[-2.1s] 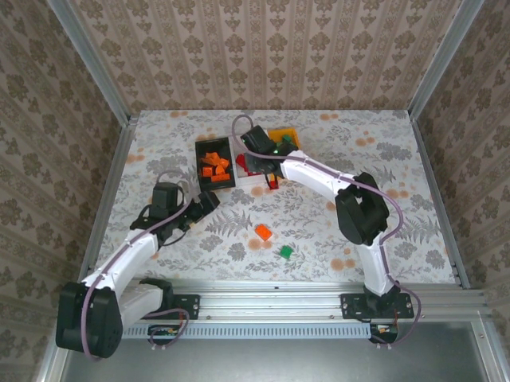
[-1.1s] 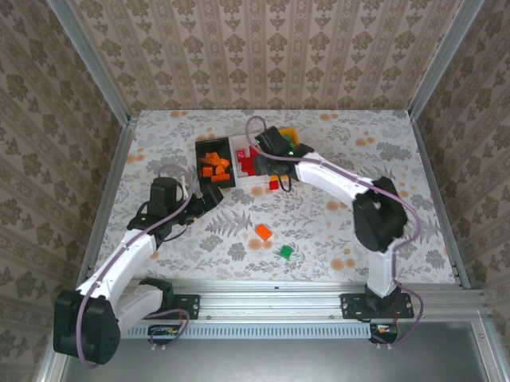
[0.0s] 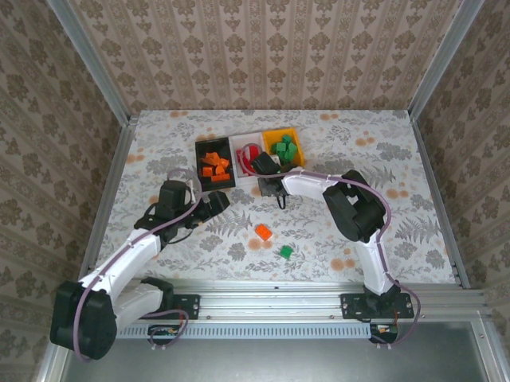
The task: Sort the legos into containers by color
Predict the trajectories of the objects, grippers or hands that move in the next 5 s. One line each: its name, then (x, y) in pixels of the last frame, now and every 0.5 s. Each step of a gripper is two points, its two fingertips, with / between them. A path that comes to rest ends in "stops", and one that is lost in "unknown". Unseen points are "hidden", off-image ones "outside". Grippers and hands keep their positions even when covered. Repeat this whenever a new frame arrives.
robot's left gripper: (208, 213)/(227, 201) (207, 215)/(225, 203) (211, 218)/(229, 207) (190, 211)/(205, 195) (201, 212)/(217, 197) (228, 240)/(244, 223) (252, 240)/(266, 224) (260, 239)/(270, 228) (259, 237)/(265, 230) (243, 207)/(249, 201) (211, 175)/(218, 169)
robot's right gripper: (268, 186)/(279, 184) (272, 192)/(279, 191) (270, 185)/(278, 184) (252, 154)/(260, 153) (251, 157)/(268, 154) (298, 194)/(315, 191) (334, 188)/(353, 191) (336, 188)/(355, 193) (334, 188)/(352, 192) (332, 189)/(349, 192) (329, 188)/(346, 191)

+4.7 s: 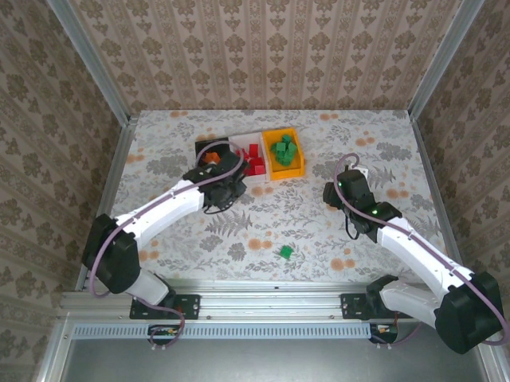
green lego brick: (286, 251) (286, 251) (286, 251) (286, 251) hidden hidden hidden hidden hidden (279, 166) (279, 166)
robot's left gripper: (230, 196)/(236, 190) (212, 165)/(219, 160) (208, 161)/(228, 150) (205, 212)/(226, 202) (201, 220)/(219, 210) (201, 224)/(219, 214) (201, 226)/(218, 216) (201, 227)/(218, 215) (201, 230)/(218, 217) (201, 232)/(218, 219) (181, 201)/(204, 193)
robot's right gripper: (331, 188)/(349, 192) (328, 190)/(345, 193) (316, 198)/(335, 200) (284, 237)/(306, 240) (275, 252)/(294, 258) (280, 249)/(291, 252) (279, 245)/(288, 246) (272, 184)/(280, 185) (275, 148)/(283, 148) (274, 152)/(287, 151) (272, 148)/(302, 145)

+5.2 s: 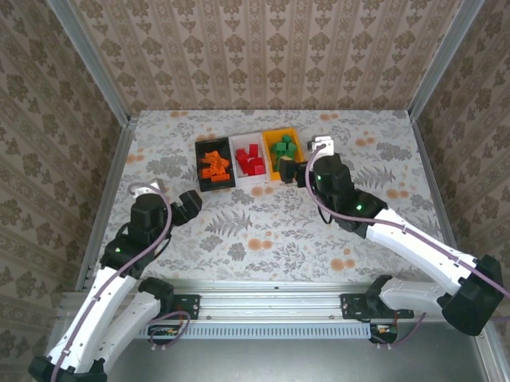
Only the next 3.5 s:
robot's left gripper: (169, 207)/(194, 195) (155, 203)/(185, 199) (144, 199)/(173, 194) (155, 177)/(183, 177) (151, 176)/(179, 176) (153, 178)/(181, 178) stops
robot's right gripper: (286, 158)/(318, 154) (317, 171)/(347, 173) (339, 172)/(371, 172) (342, 180)/(370, 180) (341, 174)/(369, 173) stops

